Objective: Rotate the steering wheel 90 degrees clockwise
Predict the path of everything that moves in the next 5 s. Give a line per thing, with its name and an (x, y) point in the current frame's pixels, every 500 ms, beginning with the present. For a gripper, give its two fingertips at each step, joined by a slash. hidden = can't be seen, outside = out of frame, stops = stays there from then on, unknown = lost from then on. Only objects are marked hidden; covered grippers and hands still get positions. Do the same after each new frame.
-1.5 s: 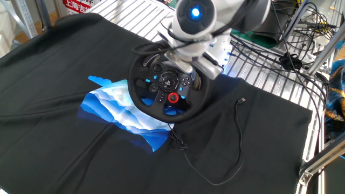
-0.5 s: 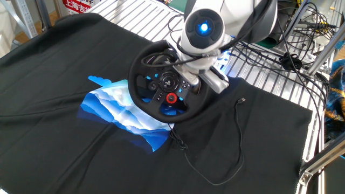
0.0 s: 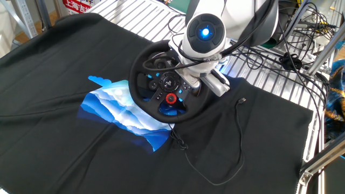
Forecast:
gripper: (197, 76)/(197, 76) (197, 75)/(197, 75) (196, 68)/(196, 68) (197, 69)/(197, 69) (198, 72)/(198, 72) (198, 74)/(198, 74) (198, 76)/(198, 76) (198, 79)/(198, 79) (197, 79)/(197, 79) (196, 78)/(196, 78) (195, 83)/(195, 83)

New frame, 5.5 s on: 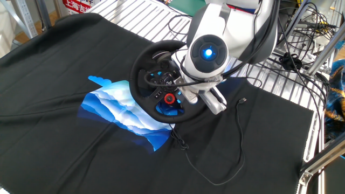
black steering wheel: (170, 81) (170, 81) (170, 81) (170, 81) (169, 81) (168, 81) (165, 79) stops
gripper: (196, 90)/(196, 90) (196, 93)/(196, 93) (196, 94)/(196, 94) (196, 95)/(196, 95) (193, 97)/(193, 97) (190, 98)/(190, 98) (185, 98)/(185, 98) (183, 98)/(183, 98) stops

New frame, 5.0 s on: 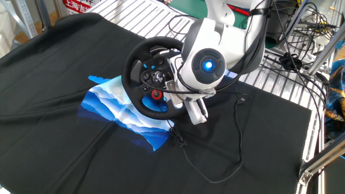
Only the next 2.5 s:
gripper: (181, 98)/(181, 98) (178, 97)/(178, 97) (174, 96)/(174, 96) (184, 95)/(184, 95) (191, 90)/(191, 90) (194, 80)/(194, 80)

